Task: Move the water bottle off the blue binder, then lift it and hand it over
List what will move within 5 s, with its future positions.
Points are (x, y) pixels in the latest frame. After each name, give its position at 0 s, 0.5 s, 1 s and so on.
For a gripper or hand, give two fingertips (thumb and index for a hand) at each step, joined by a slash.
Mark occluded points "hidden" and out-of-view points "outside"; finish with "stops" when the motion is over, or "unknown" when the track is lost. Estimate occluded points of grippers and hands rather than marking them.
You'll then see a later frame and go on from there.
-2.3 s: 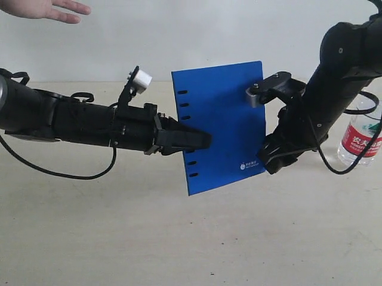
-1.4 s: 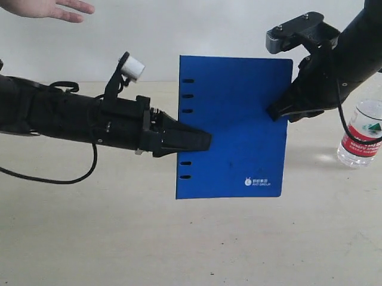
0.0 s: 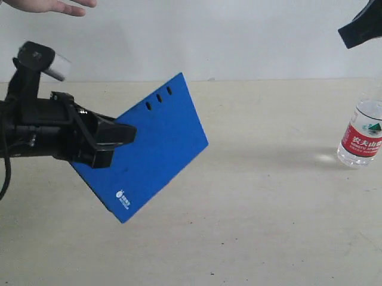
blue binder: (140, 147) (110, 108) (87, 75) (87, 67) (106, 51) (124, 37) (134, 26) (143, 21) (136, 24) (135, 34) (139, 28)
human hand: (72, 0)/(96, 2) (94, 9)/(117, 8) (112, 18)/(135, 15) (116, 27)/(136, 26) (135, 12)/(153, 10) outside outside outside outside outside outside
robot's left gripper: (127, 128)/(137, 134) (59, 73)/(75, 77) (68, 62)/(85, 64) (69, 52)/(87, 57) (82, 41)/(99, 51) (70, 38)/(119, 68) (107, 72)/(119, 80) (156, 110)/(159, 113) (152, 98)/(155, 100) (114, 44)/(117, 46) (100, 67)/(103, 69)
robot's right gripper: (359, 26)/(360, 25) outside outside outside outside outside outside outside stops

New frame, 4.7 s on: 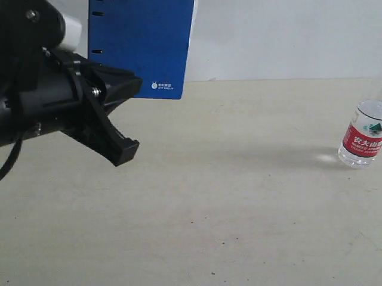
blue binder: (140, 38) (142, 23) (145, 15) (144, 16) (142, 23) (150, 43) (149, 40) (119, 32) (128, 42) (137, 53) (139, 56)
robot's left gripper: (135, 79)/(137, 81) (16, 13)/(19, 15) outside outside outside outside outside outside outside outside outside

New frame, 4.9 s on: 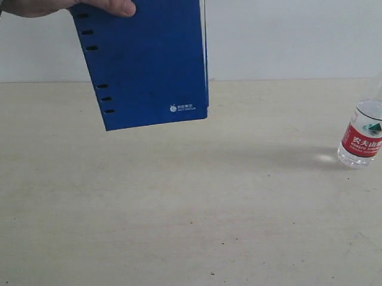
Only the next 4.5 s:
blue binder: (144, 61) (124, 52) (116, 59) (112, 54) (105, 56) (102, 57) (111, 58) (132, 57) (172, 58) (189, 56)
human hand: (134, 11)/(142, 5) outside (111, 13)/(119, 5) (106, 4)/(114, 0) (98, 5)/(107, 0) (93, 6)/(103, 0) (103, 6)/(112, 0) (119, 4)/(127, 0) outside outside

